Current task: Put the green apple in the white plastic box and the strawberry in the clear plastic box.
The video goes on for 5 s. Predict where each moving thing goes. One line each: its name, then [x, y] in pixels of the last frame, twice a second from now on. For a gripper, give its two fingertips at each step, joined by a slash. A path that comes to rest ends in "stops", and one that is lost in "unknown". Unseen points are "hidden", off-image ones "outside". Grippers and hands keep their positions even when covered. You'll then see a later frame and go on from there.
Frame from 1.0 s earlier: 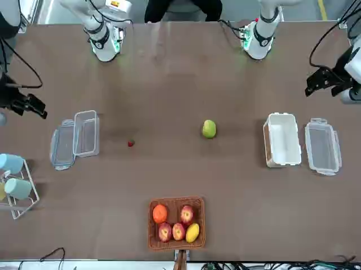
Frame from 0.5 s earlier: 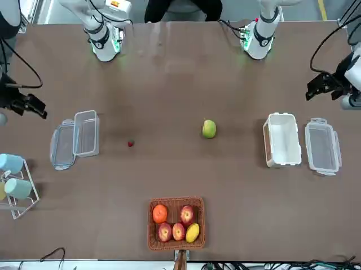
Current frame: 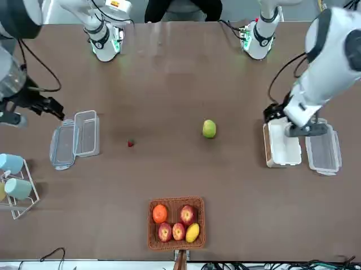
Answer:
green apple: [209, 129] [209, 129] [209, 129] [209, 129] [209, 129] [215, 132] [238, 131] [273, 126] [289, 129] [289, 131] [285, 134]
small red strawberry: [131, 143] [131, 143] [131, 143] [131, 143] hidden hidden hidden [113, 141] [93, 134] [82, 133] [82, 131]
left gripper: [63, 120]/[40, 115] [93, 134]/[80, 127] [122, 147]/[120, 140] [131, 146]/[131, 139] [136, 142]/[128, 141] [136, 143]/[128, 142] [129, 144]/[124, 141] [117, 144]/[116, 139] [94, 137]/[94, 131] [83, 135]/[84, 130] [84, 136]/[84, 129]
right gripper: [266, 122]/[282, 120] [237, 127]/[251, 125] [209, 132]/[220, 130] [204, 133]/[215, 132] [201, 130]/[215, 131] [207, 133]/[221, 135] [230, 133]/[244, 134] [265, 132]/[279, 129] [281, 135]/[295, 133] [282, 136]/[295, 135] [288, 127]/[302, 124]

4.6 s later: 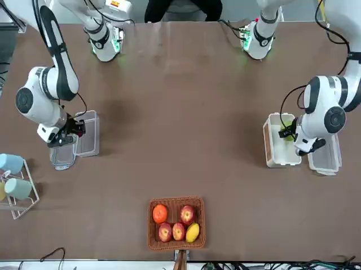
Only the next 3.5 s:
green apple: [288, 131] [284, 135] [280, 138] [278, 140] stops
small red strawberry: [81, 133] [82, 131] [84, 129] [86, 126] [88, 123] stops
left gripper: [82, 136]/[82, 130] [84, 136]/[84, 129] [87, 136]/[85, 128] [86, 135]/[84, 127] [80, 132]/[78, 125] [74, 135]/[71, 128] [73, 137]/[70, 130] [66, 121]/[51, 117]
right gripper: [281, 137]/[295, 135] [290, 125]/[304, 122] [298, 113]/[314, 108] [306, 104]/[326, 99] [314, 97]/[341, 97] [318, 102]/[346, 102] [317, 103]/[345, 104] [318, 106]/[346, 106]

